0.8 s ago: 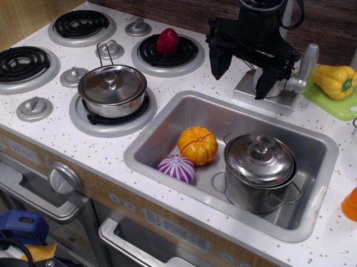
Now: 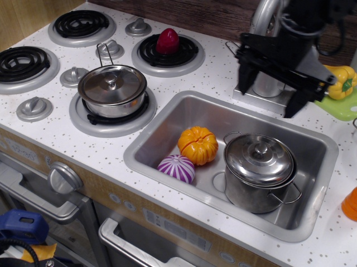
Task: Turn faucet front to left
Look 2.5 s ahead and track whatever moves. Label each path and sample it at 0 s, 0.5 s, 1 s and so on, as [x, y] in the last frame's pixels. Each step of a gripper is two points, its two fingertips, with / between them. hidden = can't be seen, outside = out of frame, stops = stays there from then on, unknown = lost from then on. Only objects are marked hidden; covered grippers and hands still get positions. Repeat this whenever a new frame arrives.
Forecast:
silver faucet spout: [268, 25] [267, 25] [258, 21] [257, 15] [265, 14] [271, 17]
black robot gripper: [242, 94]/[286, 118] [257, 74]/[299, 98] [245, 64]/[284, 88] [227, 56]/[261, 81] [214, 45]/[243, 68] [214, 31]/[241, 55]

